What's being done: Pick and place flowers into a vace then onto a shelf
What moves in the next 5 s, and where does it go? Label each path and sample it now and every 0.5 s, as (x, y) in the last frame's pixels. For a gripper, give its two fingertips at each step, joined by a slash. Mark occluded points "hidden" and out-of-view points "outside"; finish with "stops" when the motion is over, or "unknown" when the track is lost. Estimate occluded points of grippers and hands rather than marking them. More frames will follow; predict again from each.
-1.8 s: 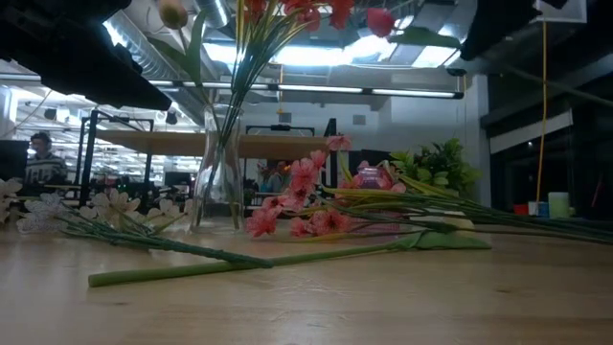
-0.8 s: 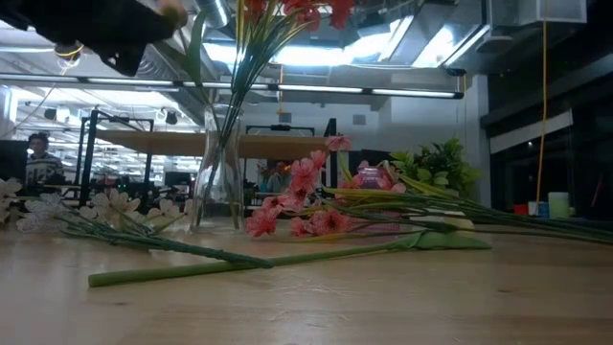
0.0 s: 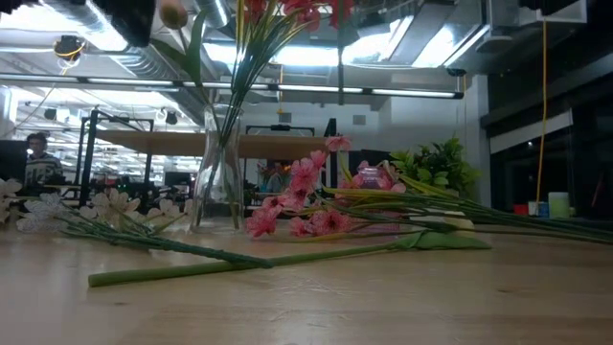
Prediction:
pink tulip: (341, 14) (308, 14) (300, 15) (297, 17) (295, 20) (260, 12) (227, 7) (209, 12) (191, 16) (181, 17) (197, 16)

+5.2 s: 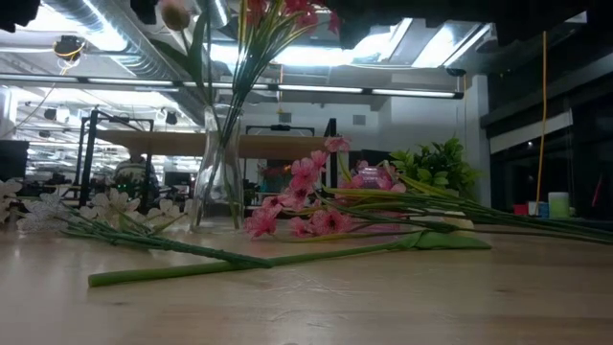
pink tulip: (208, 17) (216, 19) (212, 21) (208, 23) (209, 29) (218, 40) (209, 67) (183, 81) (186, 84) stops
clear glass vase: (219, 172) (215, 172) (213, 172) (211, 172) (209, 172) (209, 172) (203, 170) stops
red flower bunch: (253, 67) (248, 69) (245, 70) (243, 70) (241, 71) (240, 71) (231, 64) (233, 67) stops
peach tulip: (202, 96) (221, 100) (221, 103) (220, 106) (219, 108) (219, 109) (216, 107) stops
robot's left gripper: outside outside outside (220, 25)/(220, 24) (223, 67)/(223, 67) (223, 88)/(223, 86) (204, 102)/(207, 98) (204, 101)/(207, 94) (202, 82)/(204, 74) (184, 80)/(183, 72) (170, 104)/(168, 97)

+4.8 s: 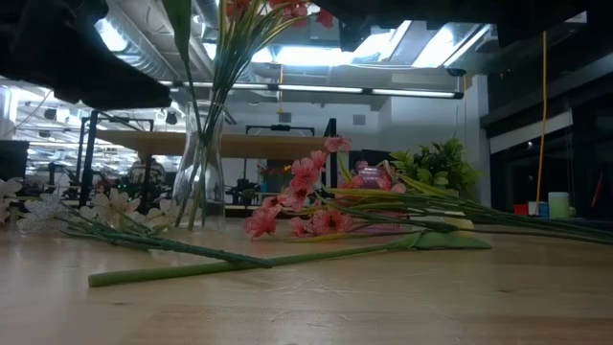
pink tulip: (189, 84) (189, 84) (189, 84) (189, 84) (191, 84) (193, 84) (194, 81) (202, 56) (210, 30) (207, 15) (198, 15)
clear glass vase: (200, 169) (200, 169) (200, 169) (200, 169) (201, 169) (201, 168) (201, 166) (205, 128) (208, 90) (204, 67) (194, 69)
red flower bunch: (233, 69) (233, 69) (233, 69) (233, 69) (233, 69) (233, 69) (234, 66) (229, 43) (224, 21) (213, 9) (205, 10)
peach tulip: (215, 107) (215, 107) (215, 107) (215, 107) (215, 107) (215, 107) (216, 104) (215, 74) (215, 43) (207, 27) (195, 34)
robot's left gripper: (171, 101)/(169, 94) (170, 105)/(168, 96) (178, 127)/(177, 120) (202, 130)/(203, 123) (215, 136)/(215, 129) (218, 128)/(217, 124) (218, 126)/(217, 121) (216, 88)/(214, 77) (221, 46)/(222, 36) (211, 32)/(215, 23) (195, 41)/(202, 37)
robot's right gripper: outside outside outside outside outside outside outside outside outside (272, 19)/(272, 19) (274, 41)/(274, 41)

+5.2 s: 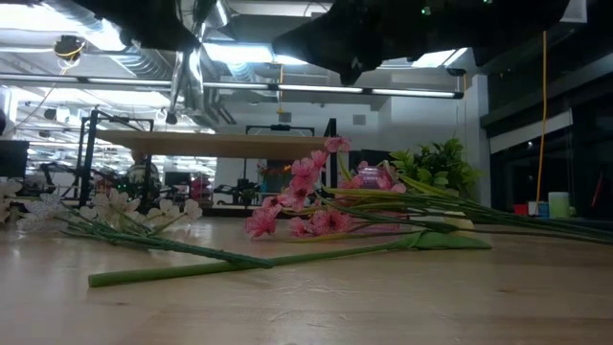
pink tulip: (193, 17) (197, 36) (201, 46) stops
clear glass vase: (191, 74) (189, 94) (190, 100) stops
red flower bunch: (203, 11) (213, 36) (216, 48) stops
peach tulip: (190, 40) (186, 62) (188, 70) stops
robot's left gripper: (189, 47)/(198, 44) (191, 79)/(200, 77) (192, 85)/(201, 83) (191, 86)/(200, 84) (190, 87)/(201, 84) (189, 86)/(200, 83) (179, 82)/(189, 77) (179, 65)/(182, 59) (179, 33)/(178, 30) (191, 40)/(191, 40) (213, 51)/(213, 50)
robot's right gripper: (274, 44)/(274, 44) (274, 57)/(274, 57) (276, 66)/(276, 67) (276, 67)/(276, 67) (276, 67)/(276, 67) (276, 67)/(276, 67) (276, 67)/(276, 68) (276, 67)/(276, 68) (276, 67)/(276, 67) (276, 63)/(276, 63) (316, 63)/(316, 63)

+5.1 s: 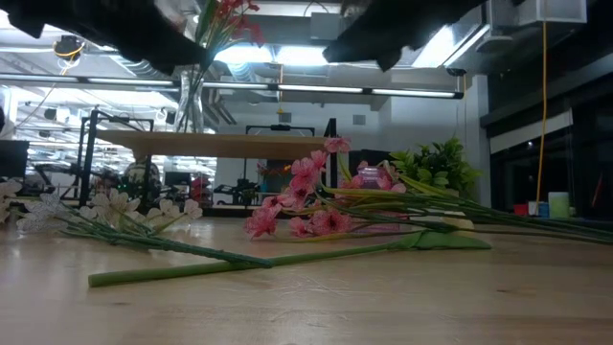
pink blossom bunch: (397, 204) (397, 204) (397, 204) (397, 204) (397, 204) (397, 204) (397, 204) (397, 204) (397, 206) (397, 150) (397, 93)
robot's left gripper: (210, 57)/(210, 57) (215, 61)/(215, 61) (234, 57)/(234, 57) (234, 56)/(234, 56) (231, 65)/(231, 65) (231, 65)/(231, 65) (231, 65)/(231, 65) (231, 65)/(231, 65) (231, 66)/(231, 66) (230, 68)/(230, 68) (228, 72)/(228, 72)
robot's right gripper: (325, 55)/(325, 55) (401, 51)/(401, 52) (471, 38)/(468, 49) (485, 52)/(473, 80) (521, 171)/(511, 169) (498, 210)/(496, 207) (488, 213)/(489, 210) (486, 233)/(489, 229) (493, 234)/(493, 234) (474, 189)/(474, 189) (464, 110)/(464, 110)

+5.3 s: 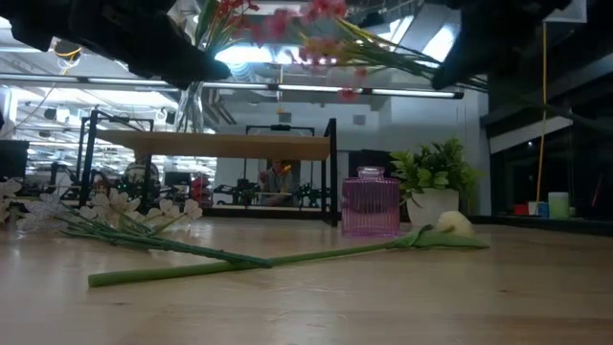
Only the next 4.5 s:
pink blossom bunch: (397, 59) (345, 34) (351, 34) (357, 16) (368, 23) (380, 33) (370, 45) (358, 62) (348, 69) (344, 78)
robot's right gripper: (439, 79)/(439, 79) (365, 57)/(365, 57) (350, 43)/(350, 43) outside (365, 1)/(365, 1) (370, 11)/(370, 11) (363, 26)/(363, 26) (353, 67)/(353, 67) (340, 79)/(340, 80) (338, 95)/(338, 97)

